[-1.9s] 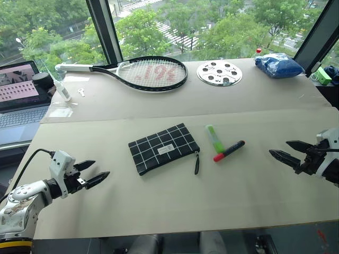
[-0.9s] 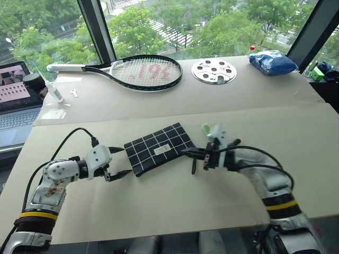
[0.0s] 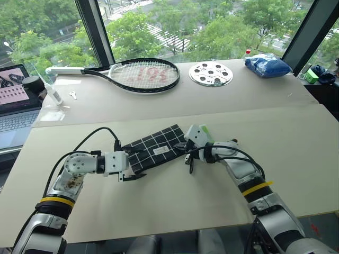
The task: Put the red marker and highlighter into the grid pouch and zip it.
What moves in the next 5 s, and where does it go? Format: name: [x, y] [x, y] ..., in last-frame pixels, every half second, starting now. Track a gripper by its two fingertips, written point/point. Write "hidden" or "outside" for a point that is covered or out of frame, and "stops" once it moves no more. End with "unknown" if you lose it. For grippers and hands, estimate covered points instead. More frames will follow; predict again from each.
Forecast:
black grid pouch: [158, 150] [159, 144] [151, 137] [152, 133] [152, 130] [153, 127] [155, 127] [156, 126] [155, 127] [154, 129] [160, 129]
left gripper: [146, 151]/[147, 175] [146, 157]/[146, 159] [137, 151]/[138, 155] [138, 146]/[140, 149] [140, 142]/[141, 144] [141, 139]/[143, 141] [141, 139]/[143, 142] [142, 140]/[144, 142] [141, 139]/[143, 142] [140, 139]/[142, 142] [146, 140]/[148, 142]
right gripper: [173, 147]/[176, 148] [174, 147]/[177, 149] [192, 130]/[181, 138] [189, 126]/[179, 133] [185, 123]/[177, 128] [179, 124]/[174, 126] [169, 130]/[166, 132] [160, 136]/[158, 139] [168, 127]/[163, 133] [191, 114]/[183, 124] [235, 119]/[223, 126]

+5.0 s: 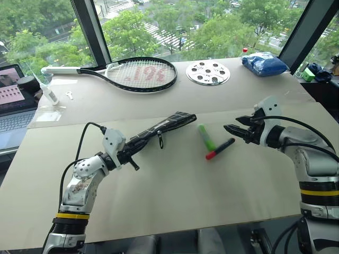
red-capped black marker: [220, 149] [219, 149] [218, 149] [217, 149] [226, 151] [215, 133] [206, 120] [195, 120] [203, 126] [205, 128] [202, 124]
right gripper: [235, 119]/[223, 126] [235, 124]/[232, 139] [226, 134]/[226, 146] [216, 145]/[221, 153] [226, 150]/[229, 153] [216, 130]/[216, 136] [208, 118]/[209, 122] [196, 117]/[197, 122] [205, 124]/[206, 128] [207, 126]/[208, 130] [203, 122]/[204, 126]

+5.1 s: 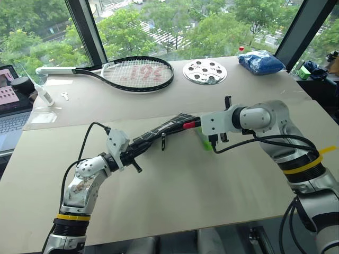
green highlighter: [204, 138] [203, 137] [202, 137] [201, 137] [202, 137] [202, 138] [204, 137] [203, 138] [203, 138] [238, 96] [206, 126]
right gripper: [202, 121]/[203, 125] [186, 127]/[188, 131] [170, 133]/[172, 137] [175, 132]/[175, 139] [202, 126]/[196, 136] [209, 130]/[201, 141] [203, 137]/[195, 145] [204, 138]/[199, 144] [205, 139]/[202, 144] [243, 99]/[239, 104] [213, 121]/[212, 130]

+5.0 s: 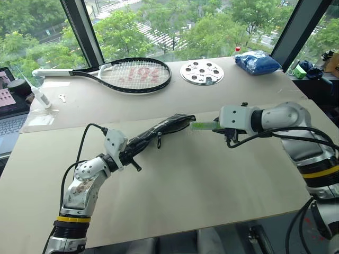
black grid pouch: [160, 130] [160, 130] [158, 133] [160, 131] [162, 129] [163, 130] [163, 130] [165, 131] [167, 130] [174, 135] [186, 144]
green highlighter: [206, 126] [197, 123] [175, 135] hidden hidden hidden hidden hidden hidden hidden hidden
left gripper: [147, 140]/[149, 143] [146, 141]/[148, 144] [146, 141]/[148, 144] [148, 141]/[150, 144] [147, 137]/[149, 140] [149, 138]/[151, 140] [150, 138]/[152, 141] [151, 139]/[154, 141] [151, 139]/[154, 141] [158, 143]/[159, 146] [168, 151]/[169, 155]
right gripper: [213, 121]/[212, 130] [204, 118]/[203, 128] [175, 131]/[176, 138] [168, 129]/[167, 139] [215, 133]/[208, 147] [186, 135]/[178, 147] [162, 135]/[154, 146] [165, 135]/[163, 138] [203, 132]/[197, 138] [219, 134]/[212, 144] [240, 138]/[234, 153]

